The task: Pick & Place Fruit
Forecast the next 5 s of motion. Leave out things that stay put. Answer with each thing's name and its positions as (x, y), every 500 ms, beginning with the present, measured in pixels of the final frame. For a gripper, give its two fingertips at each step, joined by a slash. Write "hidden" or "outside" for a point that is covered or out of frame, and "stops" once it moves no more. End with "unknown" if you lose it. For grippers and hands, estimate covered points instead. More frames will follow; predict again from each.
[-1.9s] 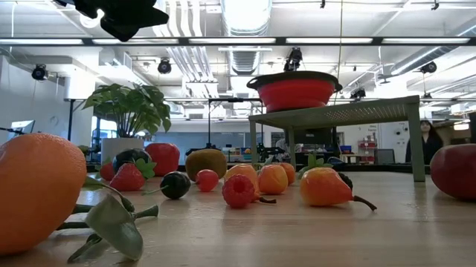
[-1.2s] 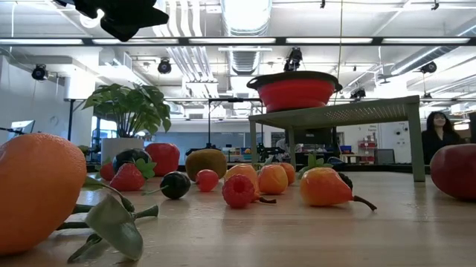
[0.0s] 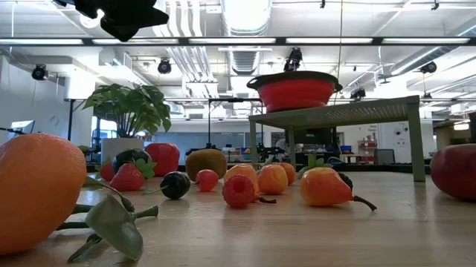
dark red fruit: hidden hidden hidden hidden hidden hidden hidden (460, 7) (378, 4) (375, 1) (368, 0)
robot's right gripper: outside outside outside outside outside outside outside outside (397, 2)/(381, 29) outside/(377, 21) outside/(362, 1)

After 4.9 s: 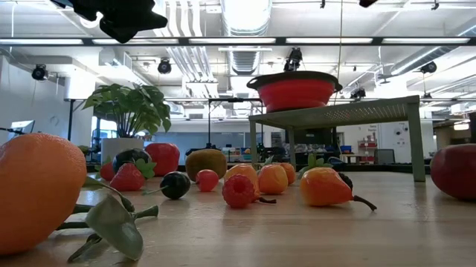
dark red fruit: (368, 0) hidden (332, 0) (327, 1) (323, 4) (323, 6) (323, 7) (323, 7) (323, 7) (321, 10) (312, 26)
robot's right gripper: outside/(365, 5) outside outside/(332, 10) (319, 8)/(326, 20) (313, 17)/(323, 26) (313, 17)/(324, 26) (312, 21)/(323, 28) (312, 21)/(323, 28) (312, 21)/(322, 28) (312, 22)/(322, 28) (302, 36)/(314, 42)

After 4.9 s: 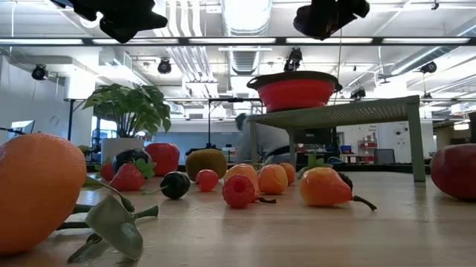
dark red fruit: (315, 21) (299, 45) (286, 64) hidden hidden hidden hidden hidden hidden hidden hidden
robot's right gripper: (307, 35)/(319, 40) (287, 49)/(300, 55) (275, 79)/(290, 83) (276, 76)/(292, 80) (282, 46)/(293, 55) (288, 13)/(290, 26) outside/(305, 7) (338, 11)/(333, 25) (359, 15)/(348, 35) (357, 32)/(346, 50) (393, 16)/(375, 41)

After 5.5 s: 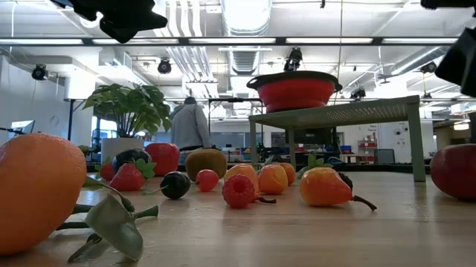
brown kiwi: hidden hidden hidden hidden hidden (449, 166) (422, 167) (415, 166) (412, 167) (403, 165) (422, 167)
robot's right gripper: outside/(475, 95) (446, 107)/(447, 117) (444, 122)/(454, 133) (445, 131)/(459, 136) (447, 138)/(464, 141) (453, 156)/(471, 156) (445, 183)/(464, 186) (428, 178)/(440, 178) (437, 155)/(442, 163) (407, 137)/(413, 146) (409, 189)/(416, 183)

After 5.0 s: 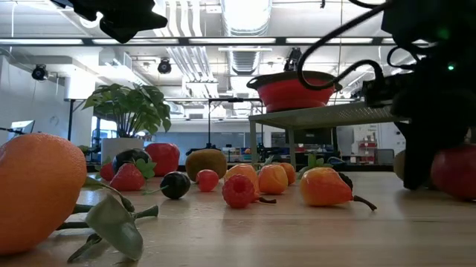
brown kiwi: (422, 167) (419, 167) (416, 162) (380, 114) (345, 66) (312, 33) (305, 39) (288, 53) hidden hidden hidden
robot's right gripper: (409, 189)/(416, 183) (415, 187)/(418, 183) (409, 181)/(411, 178) (380, 142)/(380, 143) (332, 61)/(335, 66) (299, 46)/(307, 47) (292, 52)/(303, 53) (274, 63)/(285, 65) (272, 82)/(283, 83) (273, 79)/(286, 80) (280, 64)/(287, 66)

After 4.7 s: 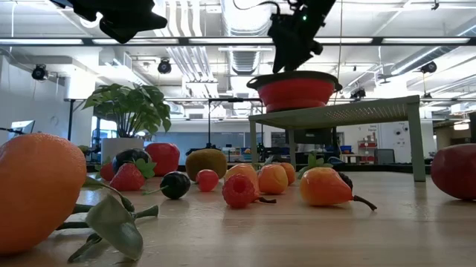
robot's left gripper: (165, 23)/(153, 6) (165, 23)/(153, 6) (165, 23)/(153, 6) (164, 23)/(153, 6) (164, 23)/(153, 7) (164, 23)/(153, 7) (165, 24)/(153, 7) (169, 33)/(169, 23) stops
robot's right gripper: (275, 72)/(285, 73) (281, 56)/(286, 59) (296, 44)/(296, 45) (335, 56)/(335, 56) (342, 31)/(342, 31) (372, 21)/(372, 21) (396, 38)/(396, 38) (402, 20)/(402, 20) (385, 34)/(385, 34) (383, 37)/(383, 37) (383, 38)/(383, 38)

